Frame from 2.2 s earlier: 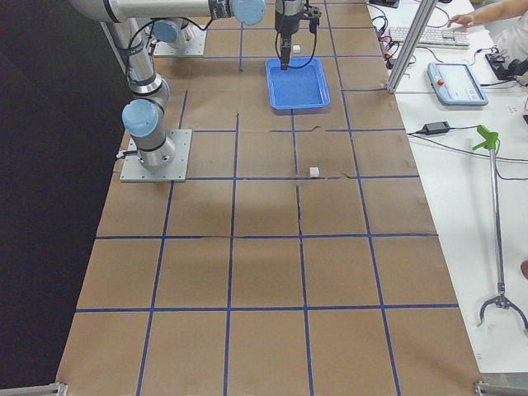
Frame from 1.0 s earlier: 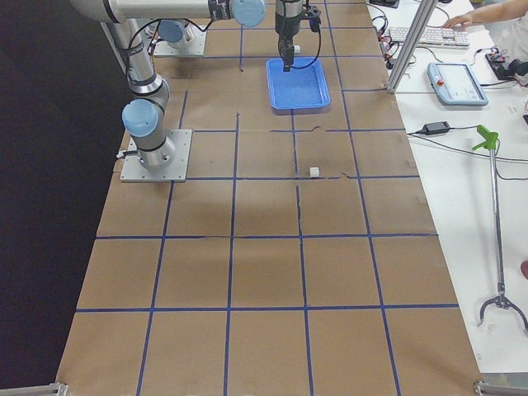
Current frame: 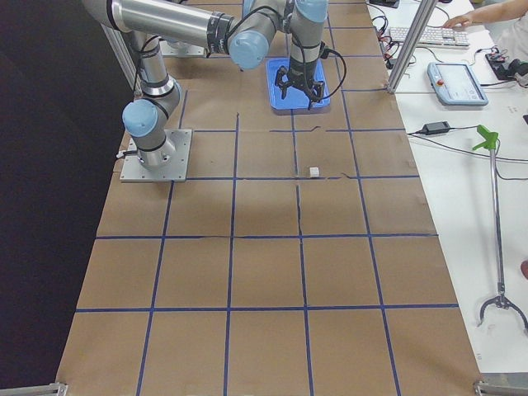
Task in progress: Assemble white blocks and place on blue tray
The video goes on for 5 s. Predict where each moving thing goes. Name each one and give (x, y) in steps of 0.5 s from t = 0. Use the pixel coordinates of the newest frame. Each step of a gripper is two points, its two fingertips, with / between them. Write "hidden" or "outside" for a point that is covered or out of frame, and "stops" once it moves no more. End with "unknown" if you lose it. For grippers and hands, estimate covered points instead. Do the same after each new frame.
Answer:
white block: hidden hidden (297, 49) (299, 54) (298, 64) (295, 72) (293, 76) (291, 81) (290, 82) (290, 82) hidden
right gripper: (310, 109)/(283, 99) (313, 135)/(291, 126) (317, 161)/(299, 153) (321, 172)/(304, 168) (322, 173)/(305, 172) (321, 173)/(306, 172) (320, 172)/(307, 172) (319, 171)/(309, 171) (318, 156)/(309, 156) (318, 132)/(309, 132) (313, 106)/(304, 106)
left gripper: outside outside (298, 51)/(299, 45) (296, 57)/(302, 52) (293, 65)/(301, 63) (290, 72)/(300, 71) (286, 76)/(300, 75) (282, 80)/(300, 79) (274, 58)/(294, 55) (263, 17)/(284, 12) outside

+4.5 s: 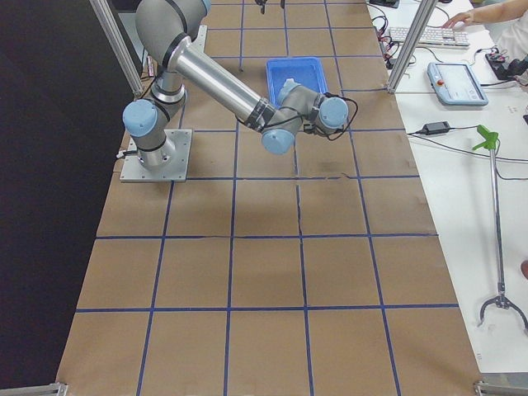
right gripper: (318, 130)/(309, 130) (313, 103)/(304, 103) (303, 89)/(294, 89) (298, 87)/(289, 87) stops

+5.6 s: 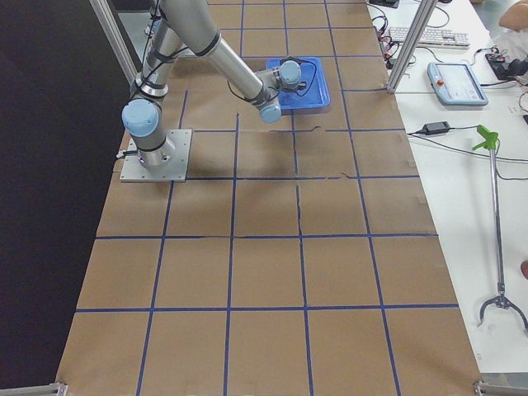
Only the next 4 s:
right gripper: (295, 87)/(285, 87) (301, 85)/(286, 85) (307, 84)/(286, 82) (310, 84)/(287, 81) (311, 84)/(289, 79) (313, 85)/(290, 78) (306, 77)/(290, 65) (299, 71)/(290, 55) (293, 73)/(287, 56)

